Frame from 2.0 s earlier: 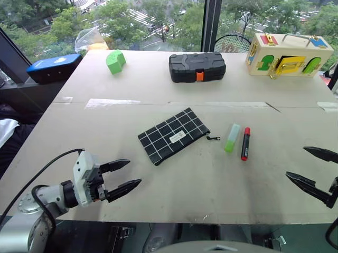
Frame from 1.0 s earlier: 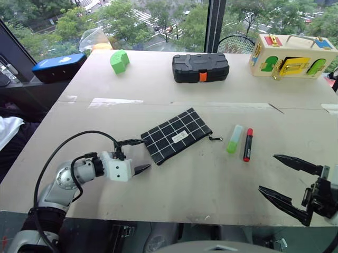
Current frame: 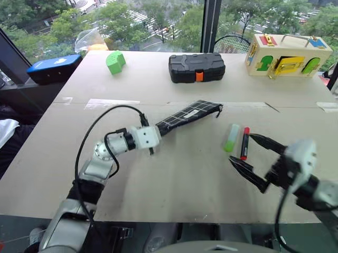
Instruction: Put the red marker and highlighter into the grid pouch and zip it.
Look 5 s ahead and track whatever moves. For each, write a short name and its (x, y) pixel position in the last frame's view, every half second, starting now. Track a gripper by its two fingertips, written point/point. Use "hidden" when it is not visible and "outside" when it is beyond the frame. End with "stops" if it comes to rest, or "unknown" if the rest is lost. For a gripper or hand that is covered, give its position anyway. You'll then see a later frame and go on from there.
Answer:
black grid pouch: (189, 116) (197, 115) (201, 117) (201, 116) (201, 114) (202, 113) (203, 114) (203, 115) (204, 116) (204, 117) (203, 120)
left gripper: (170, 124)/(171, 128) (174, 119)/(175, 122) (176, 122)/(177, 124) (178, 121)/(178, 124) (179, 121)/(179, 123) (180, 121)/(181, 124) (181, 122)/(181, 125) stops
right gripper: (249, 134)/(229, 158) (239, 125)/(221, 136) (236, 122)/(222, 124) (233, 116)/(226, 118) (231, 111)/(226, 113) (228, 110)/(224, 113) (227, 110)/(223, 113) (230, 111)/(226, 113) (231, 114)/(228, 115) (233, 115)/(231, 117) (230, 120)/(228, 122)

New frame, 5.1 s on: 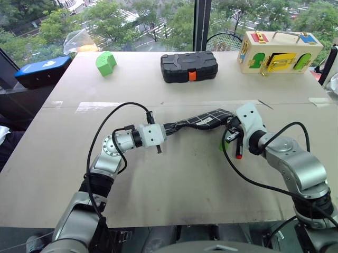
black grid pouch: (203, 121) (203, 121) (203, 120) (202, 119) (202, 120) (202, 121) (205, 122) (209, 123) stops
left gripper: (182, 124)/(183, 126) (181, 121)/(181, 123) (179, 119)/(180, 122) (177, 116)/(178, 118) (177, 113)/(178, 116) (177, 114)/(178, 117) (180, 121)/(181, 123) (184, 128)/(184, 131) (183, 133)/(184, 135) (184, 131)/(185, 133) (185, 129)/(185, 132)
right gripper: (229, 121)/(227, 123) (219, 126)/(218, 129) (214, 127)/(213, 130) (213, 129)/(211, 131) (208, 128)/(206, 131) (203, 128)/(202, 130) (197, 126)/(196, 128) (190, 128)/(189, 130) (187, 132)/(186, 135) (212, 133)/(208, 137) (218, 127)/(215, 131)

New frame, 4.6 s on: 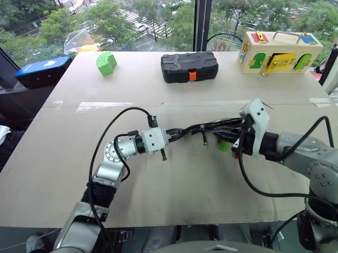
black grid pouch: (209, 126) (207, 125) (206, 124) (206, 125) (205, 125) (202, 120) (200, 114) (202, 117) (205, 118) (206, 118) (208, 121)
red marker: (240, 142) (240, 142) (240, 142) (240, 142) (240, 142) (241, 143) (244, 143) (251, 145) (257, 145) (264, 142) (257, 135)
left gripper: (185, 130)/(185, 132) (185, 129)/(185, 131) (185, 128)/(185, 131) (185, 128)/(185, 131) (184, 129)/(185, 131) (181, 125)/(181, 128) (176, 121)/(177, 123) (178, 123)/(179, 126) (180, 123)/(181, 126) (180, 124)/(181, 127) (182, 125)/(183, 128)
right gripper: (216, 128)/(212, 132) (219, 126)/(216, 130) (218, 125)/(216, 130) (212, 125)/(209, 131) (206, 125)/(203, 133) (222, 128)/(215, 138) (246, 136)/(236, 145) (254, 142)/(248, 144) (269, 142)/(260, 141) (267, 139)/(262, 140) (258, 133)/(255, 136)

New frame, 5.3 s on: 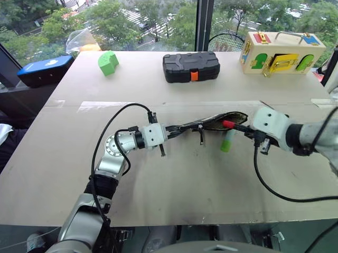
black grid pouch: (212, 123) (211, 124) (194, 109) (195, 110) (200, 114) (202, 115) (204, 118) (207, 123) (212, 127) (214, 123) (215, 123)
green highlighter: (228, 138) (229, 138) (229, 138) (226, 138) (237, 137) (237, 137) (238, 135) (230, 132) (224, 129) (225, 128) (225, 126)
left gripper: (185, 126)/(185, 129) (185, 128)/(186, 130) (172, 115)/(173, 118) (173, 116)/(174, 119) (178, 121)/(179, 123) (179, 121)/(180, 124) (181, 123)/(182, 126) (186, 127)/(187, 130) (191, 130)/(191, 132) (190, 125)/(190, 128) (190, 126)/(190, 129)
right gripper: (239, 126)/(238, 129) (210, 124)/(209, 128) (232, 124)/(217, 127) (229, 138)/(219, 138) (255, 140)/(248, 147) (244, 140)/(237, 144) (239, 137)/(233, 140) (225, 131)/(222, 135) (211, 123)/(199, 135) (230, 135)/(218, 151) (205, 127)/(192, 135)

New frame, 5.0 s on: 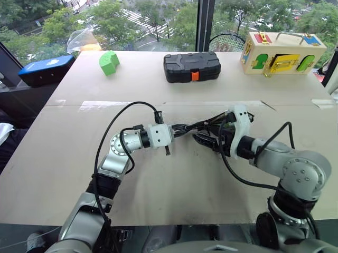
black grid pouch: (215, 123) (211, 122) (212, 122) (212, 124) (211, 124) (211, 125) (212, 126) (214, 127) (216, 129) (215, 132) (215, 131)
right gripper: (205, 127)/(192, 135) (204, 128)/(202, 130) (227, 125)/(225, 128) (271, 121)/(268, 126) (256, 123)/(246, 130) (236, 126)/(229, 132) (229, 127)/(227, 129) (231, 126)/(229, 129) (233, 128)/(232, 130) (227, 133)/(226, 135) (234, 131)/(233, 134)

